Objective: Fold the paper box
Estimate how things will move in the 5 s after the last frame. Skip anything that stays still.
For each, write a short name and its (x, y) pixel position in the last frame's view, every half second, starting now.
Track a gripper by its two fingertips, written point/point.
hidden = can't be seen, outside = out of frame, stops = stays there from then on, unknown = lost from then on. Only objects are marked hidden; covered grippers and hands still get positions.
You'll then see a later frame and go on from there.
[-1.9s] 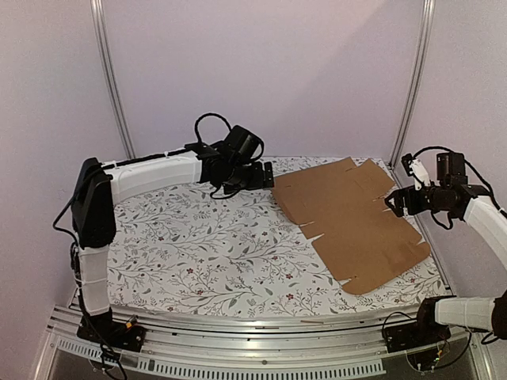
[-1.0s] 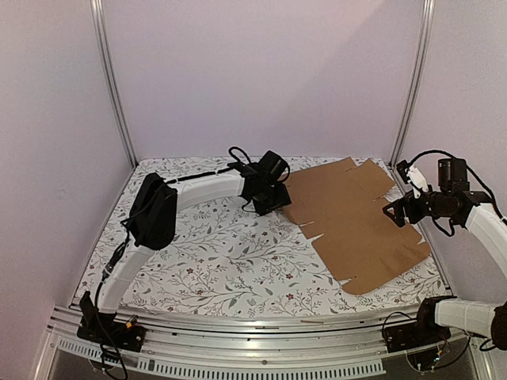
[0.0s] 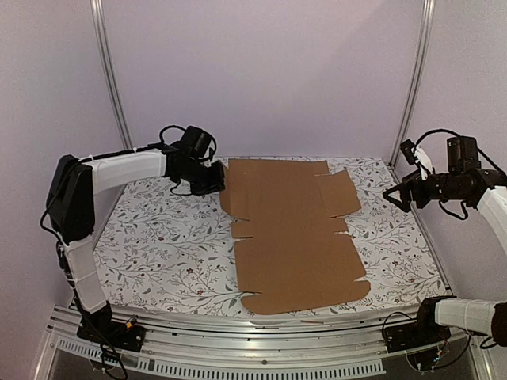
brown cardboard box blank: (292, 234) (274, 245) (277, 235) (281, 225) (278, 226) (282, 229) (292, 237) (299, 247) (302, 251) (299, 234) (292, 231)
robot's left gripper: (224, 188)/(224, 188) (214, 186)/(214, 186) (221, 172)/(221, 173) (221, 159)/(221, 159) (214, 160)/(214, 160) (217, 168)/(217, 169) (220, 174)/(233, 178) (191, 174)/(203, 176) (198, 188)/(210, 189) (218, 223)/(233, 228) (228, 219)/(239, 221)
robot's right gripper: (384, 195)/(402, 182) (369, 166)/(382, 151) (339, 161)/(347, 141) (338, 159)/(341, 141) (335, 160)/(335, 154) (331, 160)/(331, 160) (332, 168)/(332, 167) (336, 177)/(336, 177) (336, 181)/(336, 180) (338, 168)/(338, 167) (337, 169)/(337, 169)

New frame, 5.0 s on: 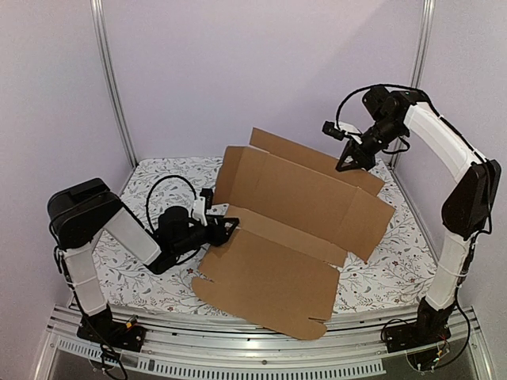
brown cardboard box blank: (292, 231) (297, 241) (304, 249) (304, 257) (303, 260) (303, 260) (301, 262) (294, 265) (294, 258) (292, 254) (295, 253)
robot's left gripper: (228, 218)/(238, 221) (232, 219)/(237, 219) (214, 208)/(228, 207) (224, 221)/(240, 220) (239, 228)/(254, 225) (242, 231)/(258, 228) (250, 202)/(262, 202) (254, 209)/(255, 209) (253, 195)/(254, 195) (249, 193)/(249, 193) (239, 172)/(254, 178)
robot's right gripper: (337, 169)/(337, 169) (338, 168)/(339, 166) (335, 181)/(341, 177) (353, 179)/(366, 166) (338, 222)/(344, 216) (337, 232)/(343, 227) (336, 232)/(342, 227) (336, 217)/(344, 208) (335, 167)/(342, 155) (332, 178)/(335, 174) (335, 179)/(335, 178)

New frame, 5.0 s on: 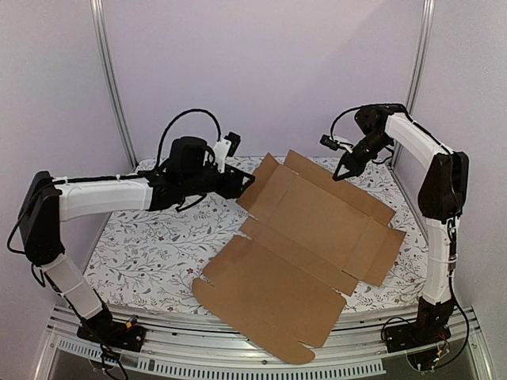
brown cardboard box blank: (295, 253) (276, 214) (273, 216) (276, 219) (280, 225) (281, 227) (283, 230) (284, 233) (283, 234) stops
robot's left gripper: (239, 172)/(254, 178) (249, 80)/(265, 86) (248, 69)/(270, 79) (280, 95)/(301, 110) (292, 107)/(306, 121) (296, 114)/(310, 125) (306, 125)/(319, 132) (304, 134)/(322, 144) (260, 93)/(278, 105) (276, 121)/(290, 137) (286, 128)/(297, 147)
robot's right gripper: (335, 179)/(335, 178) (336, 134)/(336, 134) (334, 143)/(334, 142) (335, 148)/(335, 148) (338, 155)/(338, 154) (339, 155)/(339, 155) (339, 156)/(340, 156) (341, 164)/(342, 164) (343, 165)/(343, 164) (343, 165)/(343, 165) (340, 168)/(340, 168)

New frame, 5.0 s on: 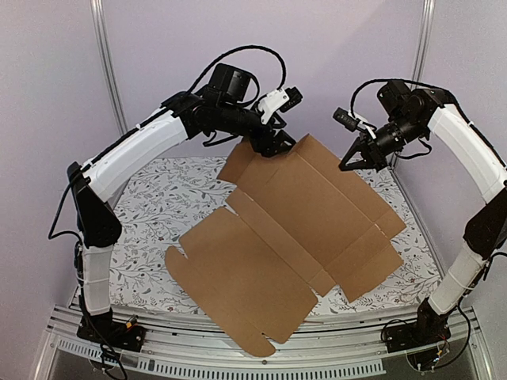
brown cardboard box blank: (284, 237) (283, 239) (275, 238) (274, 239) (266, 248) (263, 251) (272, 241) (278, 238) (283, 236) stops
robot's left gripper: (286, 128)/(297, 147) (293, 136)/(298, 152) (309, 150)/(310, 165) (309, 159)/(309, 160) (296, 158)/(296, 159) (282, 157)/(282, 158) (278, 142)/(278, 143) (280, 140)/(280, 140) (283, 138)/(283, 139) stops
robot's right gripper: (340, 168)/(340, 168) (338, 173)/(338, 173) (332, 173)/(332, 172) (334, 175)/(333, 175) (365, 155)/(364, 147) (383, 180)/(384, 176) (370, 191)/(370, 186) (368, 182)/(367, 175) (363, 174)/(361, 166) (361, 170)/(360, 169) (361, 170)/(361, 169)

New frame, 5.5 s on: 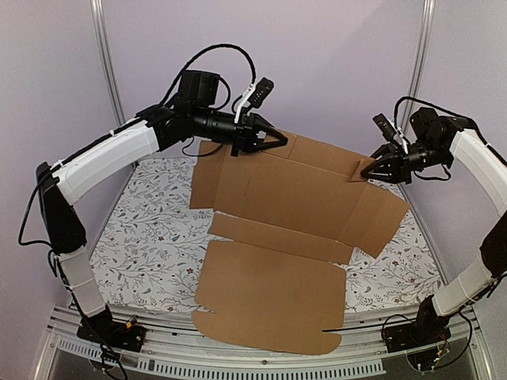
brown cardboard box blank: (284, 239) (286, 243) (288, 248) (290, 251) (292, 248) (292, 242) (288, 230) (282, 228) (280, 227) (290, 229) (311, 242)
robot's left gripper: (286, 141)/(286, 141) (295, 163)/(295, 163) (296, 164)/(296, 164) (226, 140)/(249, 158) (198, 201)/(224, 207) (202, 210)/(222, 211) (226, 206)/(240, 208) (220, 197)/(236, 198) (225, 188)/(233, 191) (241, 195)/(250, 205) (264, 222)/(269, 232)
robot's right gripper: (362, 174)/(360, 169) (342, 173)/(339, 154) (332, 176)/(332, 171) (334, 174)/(334, 174) (335, 170)/(335, 170) (335, 167)/(336, 166) (336, 161)/(336, 160) stops

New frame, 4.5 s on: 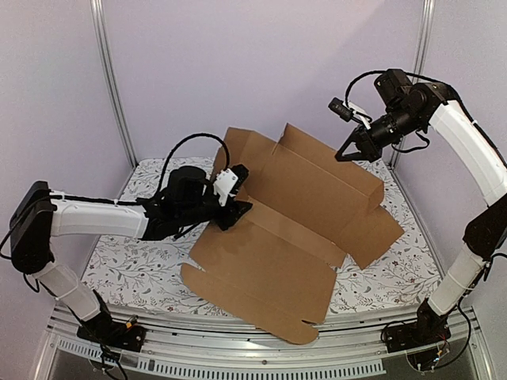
brown cardboard box blank: (291, 230) (313, 243) (307, 248) (305, 254) (301, 261) (304, 261) (309, 262) (316, 263) (324, 265) (321, 264) (317, 263)
robot's left gripper: (242, 196)/(252, 206) (264, 224)/(269, 234) (261, 230)/(265, 238) (258, 230)/(271, 244) (237, 215)/(259, 224) (245, 235)/(265, 242) (259, 233)/(277, 238) (271, 238)/(287, 243) (283, 233)/(297, 237) (299, 240)/(312, 244) (299, 244)/(312, 249)
robot's right gripper: (336, 158)/(337, 158) (336, 162)/(336, 162) (331, 167)/(331, 167) (325, 181)/(328, 179) (341, 168)/(356, 157) (329, 207)/(335, 202) (327, 226)/(332, 223) (328, 232)/(331, 231) stops

